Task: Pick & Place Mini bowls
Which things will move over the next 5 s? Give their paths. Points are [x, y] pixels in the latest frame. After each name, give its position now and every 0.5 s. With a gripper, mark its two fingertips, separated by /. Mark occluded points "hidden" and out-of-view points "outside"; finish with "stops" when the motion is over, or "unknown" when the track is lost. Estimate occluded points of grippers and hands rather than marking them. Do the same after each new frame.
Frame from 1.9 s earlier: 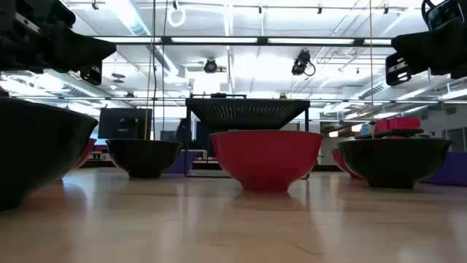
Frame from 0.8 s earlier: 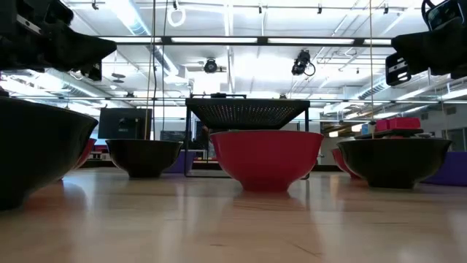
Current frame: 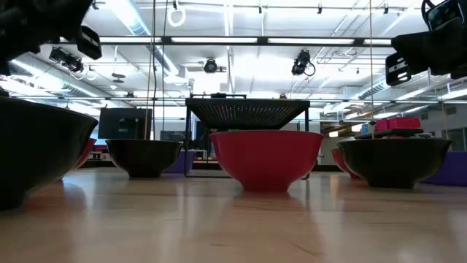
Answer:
red bowl: [53, 159] [53, 159] [53, 159] [53, 159] [53, 159] [53, 159] [54, 159] [71, 134] [139, 22] [233, 47] [230, 100]
robot's left gripper: outside [134, 34]/[134, 34] [141, 47]/[138, 41] [85, 75]/[70, 64] [36, 123]/[22, 123] [51, 138]/[44, 140] [45, 153]/[39, 155] [24, 116]/[23, 116] [152, 10]/[152, 10] [238, 45]/[239, 45] [233, 97]/[233, 98]

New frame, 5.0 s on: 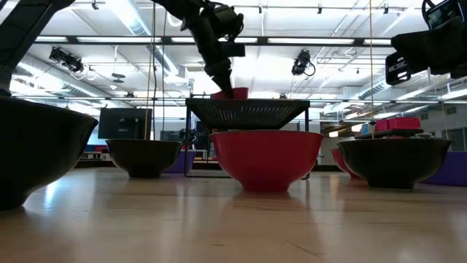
robot's left gripper: [233, 97]/[233, 98] [227, 101]/[227, 102] [228, 101]/[228, 101] [229, 101]/[229, 101] [214, 78]/[214, 74] [190, 54]/[186, 45] [179, 46]/[171, 32] [168, 30]/[154, 12] [165, 18]/[150, 1] [168, 22]/[154, 5] [168, 23]/[154, 7]
robot's right gripper: [395, 41]/[392, 43] [395, 41]/[392, 43] [395, 41]/[392, 43] [395, 41]/[392, 43] [395, 41]/[392, 43] [395, 41]/[392, 43] [395, 41]/[392, 43] [395, 39]/[392, 40] outside outside [450, 66]/[408, 82]

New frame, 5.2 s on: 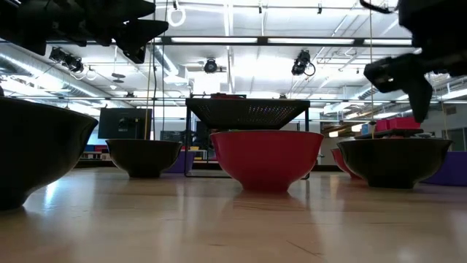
black bowl: [394, 162] [399, 154] [404, 145] [360, 70] [275, 16] [260, 82] [266, 95] [269, 101] stops
robot's left gripper: [168, 24]/[154, 8] [169, 26]/[157, 10] [169, 26]/[157, 10] [169, 26]/[157, 10] [169, 26]/[157, 10] [169, 26]/[157, 10] [169, 26]/[157, 10] [169, 26]/[157, 10] [169, 27]/[156, 11] [169, 28]/[156, 11] [172, 41]/[161, 26]
robot's right gripper: outside/[420, 124] [452, 153]/[418, 150] [432, 149]/[429, 149] outside [283, 1]/[283, 1] [270, 78]/[270, 78] [276, 87]/[276, 87] [275, 91]/[274, 90] [275, 85]/[272, 82] [290, 6]/[285, 10] [394, 58]/[393, 59]

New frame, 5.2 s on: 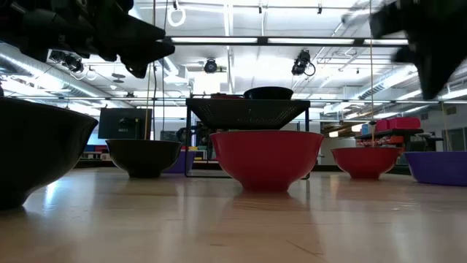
purple bowl: [446, 168] [446, 168] [442, 166] [390, 38] [242, 16] [236, 43] [230, 71] [227, 79] [220, 89] stops
robot's left gripper: [174, 48]/[164, 34] [174, 48]/[164, 34] [174, 47]/[164, 33] [175, 46]/[165, 32] [175, 46]/[165, 31] [175, 46]/[165, 31] [175, 46]/[165, 31] [175, 46]/[165, 31] [175, 46]/[165, 31] [175, 46]/[165, 31] [178, 60]/[174, 47]
robot's right gripper: [433, 103]/[432, 104] outside/[452, 154] outside [401, 6]/[401, 7] [259, 9]/[259, 9] [239, 66]/[239, 66] [240, 71]/[239, 71] [238, 75]/[238, 75] [240, 77]/[236, 76] [252, 64]/[249, 63] [309, 35]/[305, 39]

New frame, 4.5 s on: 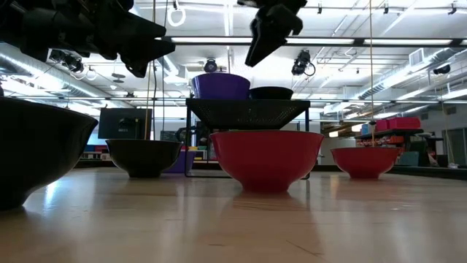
red bowl: [366, 162] [366, 162] [366, 162] [366, 162] [367, 162] [369, 161] [369, 129] [369, 46] hidden hidden hidden
robot's left gripper: [175, 46]/[165, 31] [178, 60]/[174, 47] [178, 60]/[174, 47] [178, 60]/[174, 47] [178, 60]/[174, 47] [178, 60]/[174, 47] [178, 59]/[174, 47] [178, 57]/[174, 44] outside outside outside
robot's right gripper: [252, 64]/[249, 63] [309, 35]/[305, 39] [385, 89]/[384, 89] [380, 131]/[378, 131] [372, 151]/[369, 148] [374, 154]/[373, 154] [367, 119]/[367, 119] [388, 8]/[388, 8] outside outside outside

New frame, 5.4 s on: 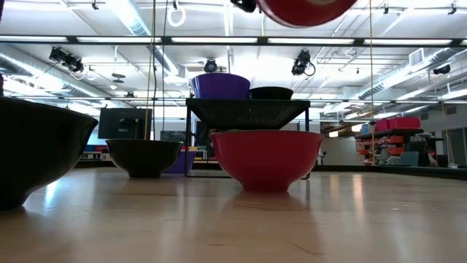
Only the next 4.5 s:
red bowl: [306, 0] [292, 0] [276, 0] [257, 0] [230, 28] [230, 73] [231, 87] hidden hidden hidden
robot's left gripper: outside outside outside outside [233, 24]/[233, 24] [234, 79]/[234, 79] [232, 86]/[232, 86] [232, 92]/[232, 92] stops
robot's right gripper: outside outside outside outside outside/[337, 6] outside stops

